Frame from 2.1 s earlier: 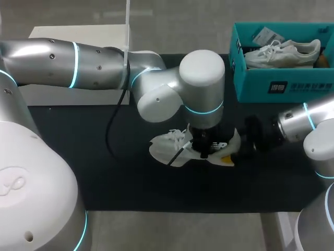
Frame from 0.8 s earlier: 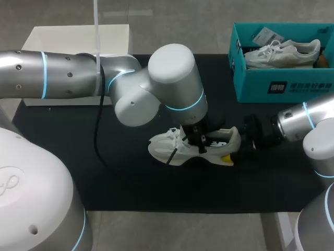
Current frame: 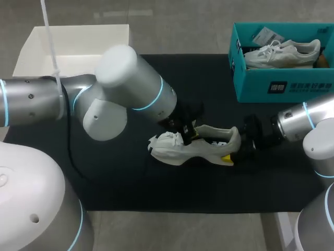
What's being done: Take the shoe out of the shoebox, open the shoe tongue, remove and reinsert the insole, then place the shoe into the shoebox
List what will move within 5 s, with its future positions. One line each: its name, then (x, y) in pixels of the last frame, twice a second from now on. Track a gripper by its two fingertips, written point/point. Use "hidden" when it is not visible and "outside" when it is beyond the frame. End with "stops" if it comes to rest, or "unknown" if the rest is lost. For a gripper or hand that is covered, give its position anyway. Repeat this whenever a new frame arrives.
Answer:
robot's left gripper: (195, 136)/(195, 136) (205, 141)/(205, 141) (205, 148)/(205, 148) (203, 154)/(203, 154) (205, 148)/(203, 157) (205, 148)/(203, 156) (205, 143)/(203, 157) (203, 153)/(203, 154) (201, 153)/(201, 153) (199, 150)/(199, 150) (199, 141)/(199, 141)

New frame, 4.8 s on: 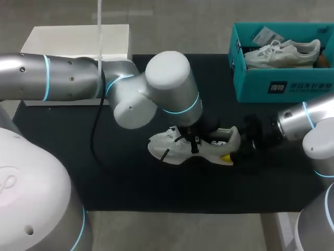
robot's left gripper: (199, 144)/(199, 144) (201, 138)/(201, 138) (202, 141)/(202, 144) (206, 154)/(206, 155) (208, 149)/(207, 157) (207, 147)/(206, 155) (208, 148)/(207, 156) (206, 142)/(205, 153) (206, 140)/(206, 153) (207, 140)/(208, 152) (208, 145)/(208, 150)

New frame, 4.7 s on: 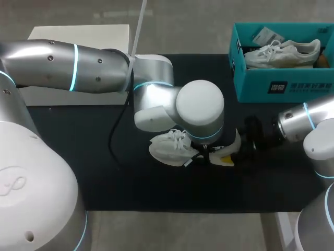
blue insole: (194, 147) (194, 147) (194, 147) (194, 145) (194, 144) (196, 141) (202, 132) (213, 118) (225, 100) (236, 87) (240, 87)
robot's left gripper: (207, 140)/(208, 151) (208, 148)/(208, 149) (207, 149)/(207, 150) (205, 148)/(205, 148) (202, 143)/(202, 143) (200, 136)/(200, 136) (208, 125)/(208, 125) (223, 108)/(223, 108) (240, 83)/(240, 83) (242, 80)/(242, 80) (248, 76)/(248, 76)

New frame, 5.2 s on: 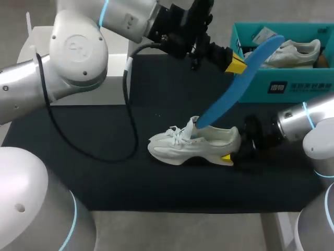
blue insole: (240, 83) (215, 80) (206, 78) (207, 77) (208, 75) (211, 75) (213, 75) stops
robot's left gripper: (244, 69)/(244, 69) (212, 61)/(212, 61) (198, 51)/(198, 51) (218, 55)/(218, 55) (202, 58)/(202, 58) (203, 54)/(203, 54) stops
robot's right gripper: (223, 161)/(222, 143) (223, 161)/(222, 143) (223, 161)/(222, 143) (223, 161)/(222, 143) (223, 161)/(222, 143) (223, 161)/(222, 143) (223, 161)/(222, 143) (223, 161)/(222, 143) (224, 164)/(223, 145) (232, 159)/(234, 140) (231, 152)/(236, 134)

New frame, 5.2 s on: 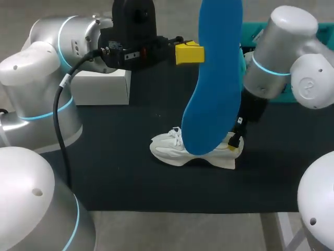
robot's right gripper: (232, 150)/(238, 132) (234, 149)/(240, 128) (235, 148)/(242, 127) (235, 148)/(242, 127) (235, 148)/(242, 127) (235, 148)/(242, 127) (235, 148)/(242, 128) (235, 146)/(241, 126) (226, 136)/(231, 115) (214, 138)/(217, 117) (211, 137)/(213, 124)

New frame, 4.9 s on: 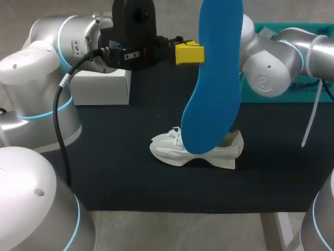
white sneaker: (197, 147) (197, 144) (203, 136) (205, 122) (203, 113) (197, 112) (199, 112) (199, 117) (197, 120) (197, 122) (199, 124)
robot's right gripper: (211, 138)/(214, 122) (210, 132)/(210, 131) (217, 127)/(217, 126) (216, 116)/(217, 116) (208, 112)/(210, 112) (203, 112)/(205, 113) (205, 113)/(206, 113) (203, 116)/(204, 116) (203, 125)/(205, 125) (207, 124)/(209, 124) (208, 129)/(210, 129)

